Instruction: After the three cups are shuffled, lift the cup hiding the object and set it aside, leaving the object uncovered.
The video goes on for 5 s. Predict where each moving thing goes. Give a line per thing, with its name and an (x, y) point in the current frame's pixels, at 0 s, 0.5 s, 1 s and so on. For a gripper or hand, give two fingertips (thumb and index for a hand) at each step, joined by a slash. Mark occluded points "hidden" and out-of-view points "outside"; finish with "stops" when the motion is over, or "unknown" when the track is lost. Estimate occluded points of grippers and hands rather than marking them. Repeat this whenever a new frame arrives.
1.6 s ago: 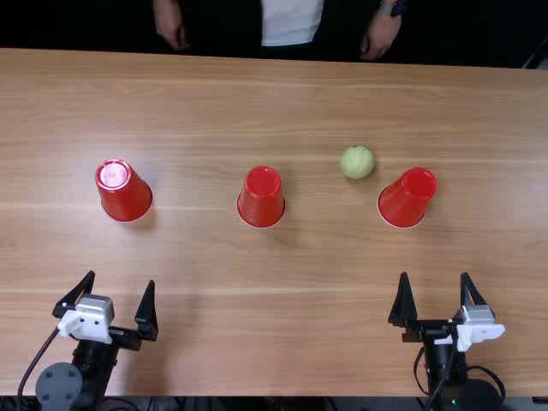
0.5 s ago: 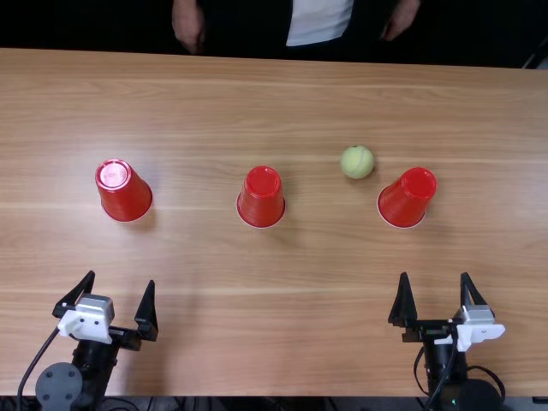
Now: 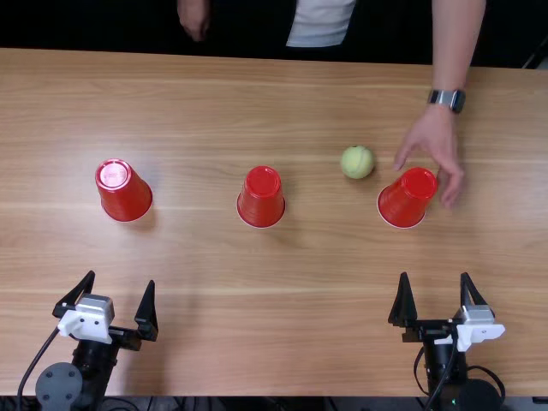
red plastic cup: (407, 198) (406, 199) (405, 200) (404, 200) (390, 192) (276, 148) (153, 166) (128, 187) (128, 187) (134, 188) (225, 191)
red plastic cup: (123, 191) (123, 191) (123, 191) (123, 191) (142, 201) (283, 250) (396, 200) (389, 182) (387, 183) (380, 183) (292, 184)
hand on the left: (205, 33)/(199, 39) (206, 34)/(198, 41) (206, 36)/(198, 43) (186, 65)/(176, 80) (152, 147)/(141, 183) (280, 209)/(289, 234) (367, 172)/(397, 191) (338, 153)/(365, 169) (238, 131)/(243, 151) (149, 111)/(135, 136) (220, 131)/(217, 151)
hand on the right: (396, 168)/(447, 205) (395, 171)/(442, 205) (394, 174)/(437, 204) (395, 173)/(429, 199) (386, 153)/(401, 182) (280, 98)/(278, 131) (166, 111)/(148, 141) (143, 147)/(154, 168) (266, 139)/(279, 164) (376, 131)/(390, 161) (288, 135)/(293, 158)

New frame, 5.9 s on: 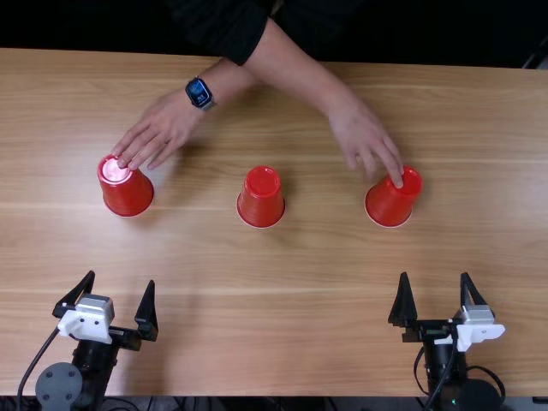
hand on the left: (353, 168)/(372, 178) (219, 68)/(228, 59) (170, 27)/(168, 20) (194, 12)/(187, 13) (200, 15)/(194, 15) (194, 26)/(187, 24) (199, 26)/(190, 24) (199, 24)/(191, 23) (199, 24)/(190, 22) (200, 26)/(191, 26) (200, 30)/(191, 29)
hand on the right: (124, 141)/(112, 154) (296, 65)/(298, 71) (374, 36)/(377, 42) (391, 39)/(395, 46) (391, 43)/(396, 48) (378, 42)/(379, 50) (378, 33)/(379, 43) (379, 33)/(380, 39) (375, 33)/(377, 39) stops
robot's left gripper: (97, 273)/(153, 282) (97, 273)/(153, 282) (97, 273)/(153, 282) (85, 276)/(142, 280) (34, 248)/(106, 247) (23, 239)/(97, 232) (36, 234)/(106, 225) (56, 236)/(122, 229) (61, 233)/(125, 225) stops
robot's right gripper: (404, 272)/(463, 271) (404, 272)/(463, 271) (404, 272)/(463, 271) (423, 267)/(485, 271) (461, 242)/(534, 249) (454, 227)/(525, 231) (433, 218)/(500, 218) (407, 211)/(467, 209) (397, 190)/(453, 188) (387, 169)/(439, 167) (381, 175)/(431, 174)

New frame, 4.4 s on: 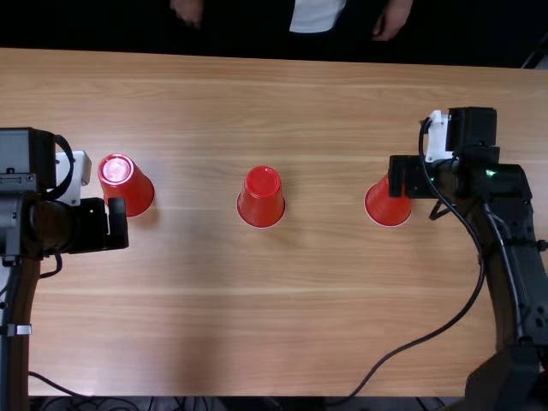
red plastic cup: (393, 196) (393, 196) (393, 196) (396, 192) (405, 178) (418, 186) (439, 247) (434, 260) (431, 265) stops
hand on the left: (200, 26)/(191, 25) (200, 30)/(191, 28) (200, 33)/(192, 32) (201, 34)/(193, 32) (203, 33)/(194, 31) (202, 33)/(193, 31) (202, 33)/(193, 32) (203, 34)/(194, 32) (202, 35)/(194, 33) (200, 38)/(192, 36) (195, 42)/(187, 40)
hand on the right: (374, 33)/(376, 39) (375, 36)/(377, 42) (377, 39)/(378, 45) (378, 40)/(380, 46) (381, 39)/(383, 45) (378, 39)/(379, 45) (377, 39)/(378, 45) (377, 40)/(379, 47) (378, 41)/(379, 48) (377, 44)/(379, 50) (375, 48)/(376, 54)
robot's left gripper: (61, 232)/(125, 225) (61, 232)/(125, 224) (61, 232)/(125, 224) (61, 232)/(125, 224) (61, 232)/(125, 224) (61, 234)/(125, 226) (59, 241)/(124, 234) (59, 250)/(124, 243) (57, 255)/(123, 247) (55, 256)/(121, 248) (52, 261)/(119, 253)
robot's right gripper: (389, 170)/(441, 168) (382, 176)/(432, 174) (377, 175)/(425, 173) (381, 177)/(408, 176) (392, 160)/(421, 159) (406, 171)/(438, 171) (431, 225)/(460, 230) (425, 239)/(454, 244) (421, 233)/(466, 240) (416, 201)/(472, 203) (386, 225)/(442, 219)

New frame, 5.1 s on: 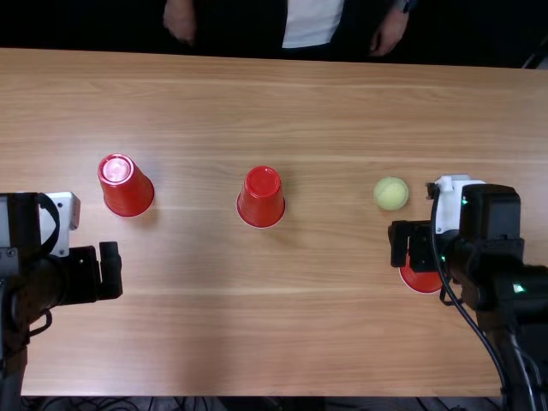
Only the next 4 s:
hand on the left: (192, 43)/(183, 41) (171, 47)/(163, 48) (158, 49)/(150, 51) (174, 48)/(164, 48) (189, 46)/(179, 46) (194, 47)/(184, 46) (183, 50)/(174, 52) (162, 49)/(154, 52) (139, 47)/(131, 51)
hand on the right: (372, 50)/(374, 55) (357, 44)/(361, 50) (344, 32)/(349, 36) (360, 42)/(366, 46) (376, 52)/(382, 56) (379, 54)/(385, 59) (365, 45)/(368, 51) (346, 45)/(349, 51) (324, 49)/(326, 55)
robot's left gripper: (51, 267)/(119, 260) (52, 309)/(120, 303) (64, 330)/(128, 326) (68, 334)/(131, 333) (65, 295)/(128, 296) (58, 268)/(121, 266) (64, 272)/(124, 269) stops
robot's right gripper: (389, 228)/(447, 223) (404, 263)/(468, 257) (404, 300)/(465, 297) (417, 313)/(479, 316) (430, 290)/(496, 292) (427, 271)/(493, 273) (411, 272)/(471, 274) stops

